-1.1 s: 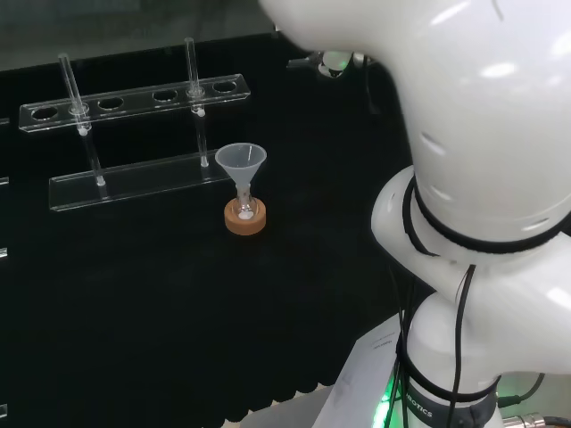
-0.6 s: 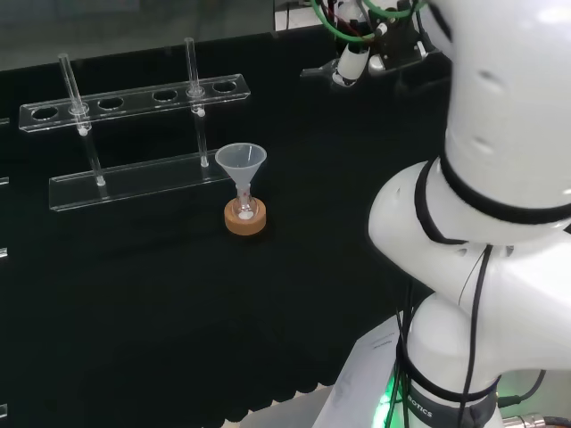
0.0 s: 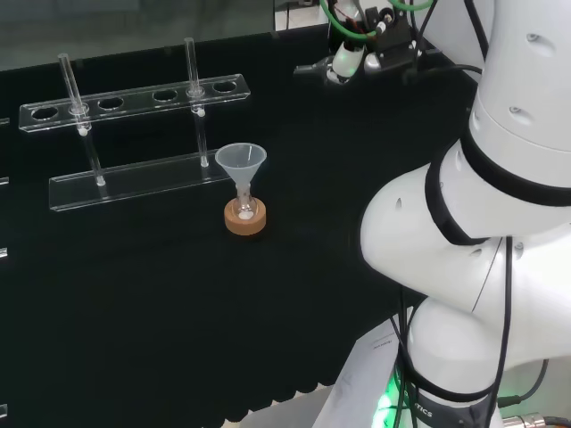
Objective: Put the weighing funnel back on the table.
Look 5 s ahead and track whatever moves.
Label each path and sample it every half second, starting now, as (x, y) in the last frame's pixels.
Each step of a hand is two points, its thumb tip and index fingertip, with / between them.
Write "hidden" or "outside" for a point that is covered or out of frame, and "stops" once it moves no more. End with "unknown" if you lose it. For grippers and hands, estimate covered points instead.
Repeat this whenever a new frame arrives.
glass weighing funnel: (322, 70) (318, 84) (318, 111) (318, 126) (314, 134) (309, 141) (304, 146) (303, 149) (302, 151) stops
robot hand: (335, 78)/(330, 62) (329, 91)/(326, 75) (328, 115)/(326, 101) (328, 130)/(325, 117) (324, 138)/(321, 125) (319, 145)/(316, 132) (315, 149)/(311, 136) (312, 151)/(309, 139) (311, 153)/(307, 141) stops

